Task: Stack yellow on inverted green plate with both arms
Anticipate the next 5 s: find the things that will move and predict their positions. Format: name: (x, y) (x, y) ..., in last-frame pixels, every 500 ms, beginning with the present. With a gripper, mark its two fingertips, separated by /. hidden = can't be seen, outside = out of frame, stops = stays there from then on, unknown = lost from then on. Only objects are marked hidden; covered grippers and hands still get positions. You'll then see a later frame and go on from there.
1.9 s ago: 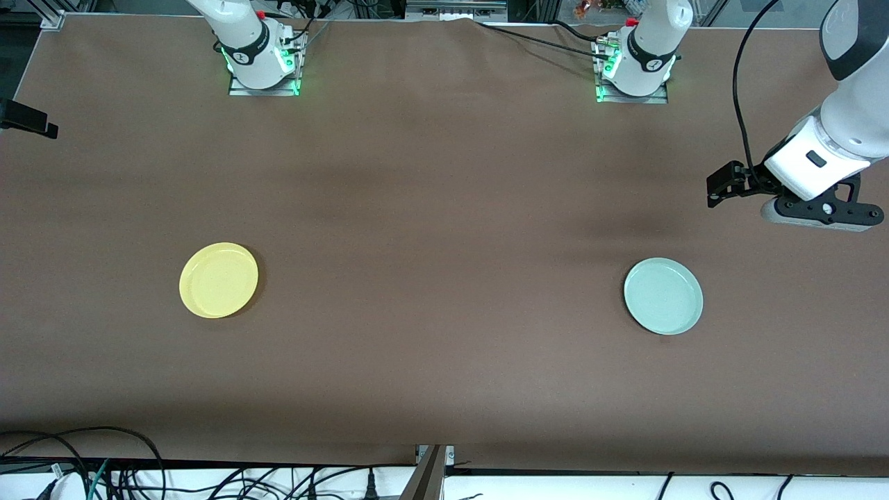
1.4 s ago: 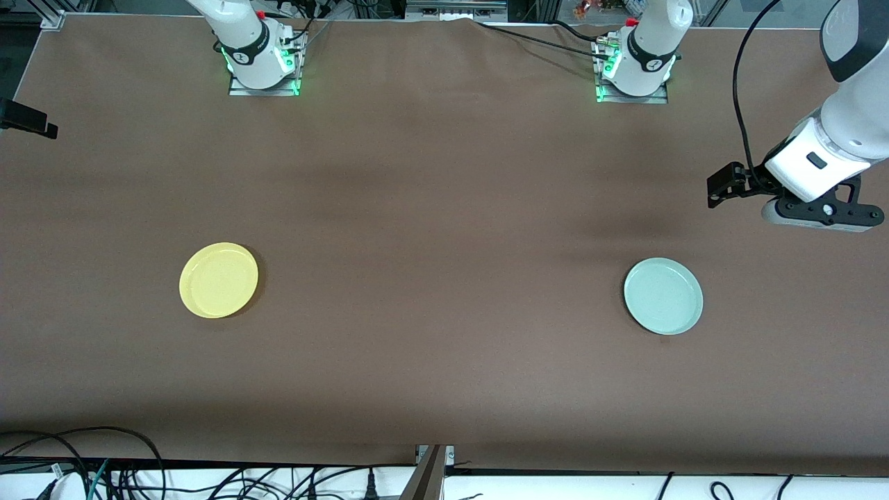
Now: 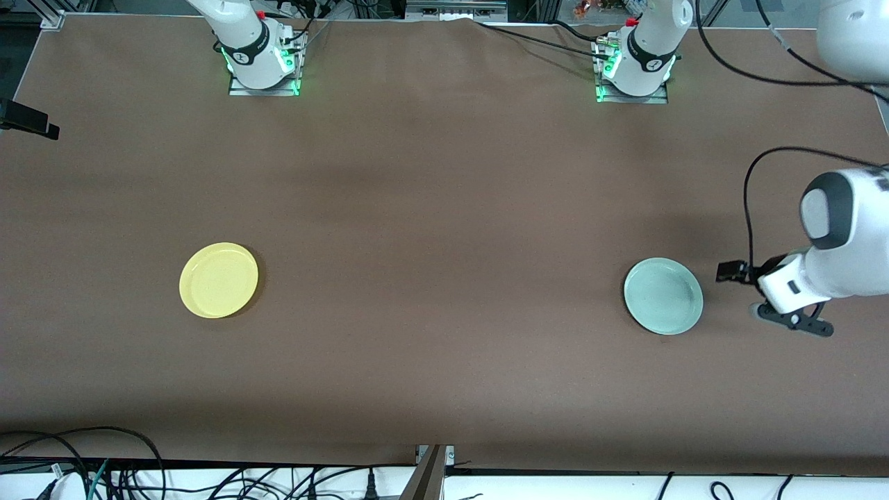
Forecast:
green plate: (663, 296) (663, 296) (663, 296) (661, 293) (657, 289) hidden (601, 242) (581, 246) (555, 250) (540, 250) (520, 249)
robot's left gripper: (719, 277)/(760, 289) (686, 293)/(721, 310) (681, 300)/(709, 318) (689, 307)/(693, 310) (691, 310)/(692, 312) (687, 305)/(688, 306) (634, 268)/(635, 269) (597, 245)/(598, 245) (567, 238)/(568, 238) (548, 233)/(549, 233) (510, 235)/(521, 232)
robot's right gripper: outside/(54, 133) outside/(54, 133) outside/(48, 132) outside/(45, 132) outside/(45, 133) outside/(44, 133) outside/(35, 134) outside/(41, 136) (16, 159)/(63, 165) (65, 216)/(109, 221) (132, 267)/(171, 269)

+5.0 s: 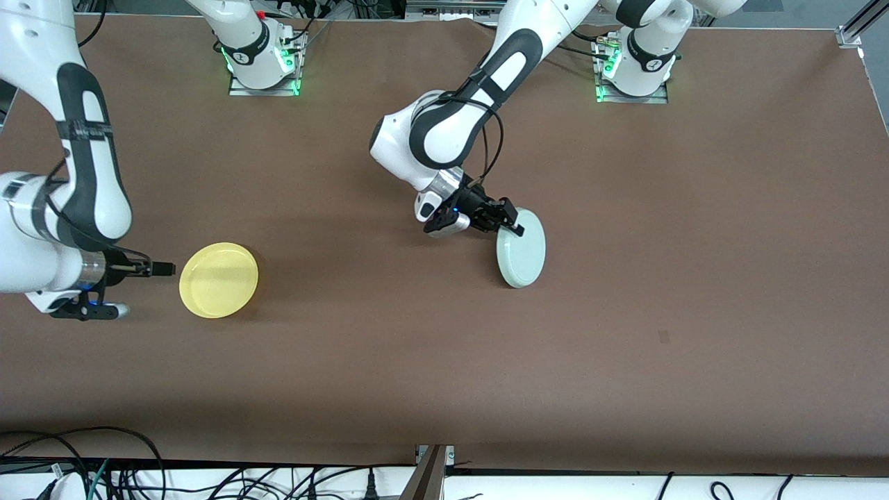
green plate: (521, 249) (506, 259) stops
yellow plate: (218, 281) (218, 281) (220, 282) (222, 284) (239, 291) (329, 298) (429, 293) (493, 275) (508, 263) (509, 258) (510, 253)
robot's left gripper: (513, 234)/(523, 232) (448, 244)/(487, 238) (509, 277)/(554, 267) (643, 277)/(695, 276) (706, 233)/(762, 236) (734, 221)/(789, 220) (727, 205)/(783, 205) (737, 204)/(795, 207) stops
robot's right gripper: (130, 266)/(169, 268) (165, 277)/(198, 282) (174, 275)/(202, 281) (190, 277)/(193, 277) (199, 284)/(200, 284) (282, 286)/(283, 286) (400, 279)/(401, 280) (467, 256)/(468, 257) (479, 244)/(479, 244) stops

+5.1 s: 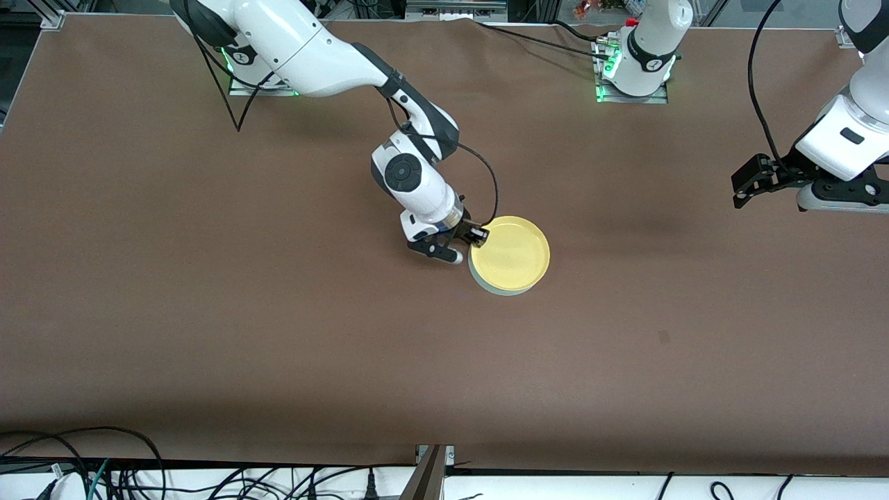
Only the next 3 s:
robot's right gripper: (471, 243)/(479, 246) (384, 268)/(417, 281) (259, 277)/(297, 285) (129, 250)/(173, 256) (56, 179)/(112, 183) (25, 148)/(85, 155) (23, 143)/(82, 148)

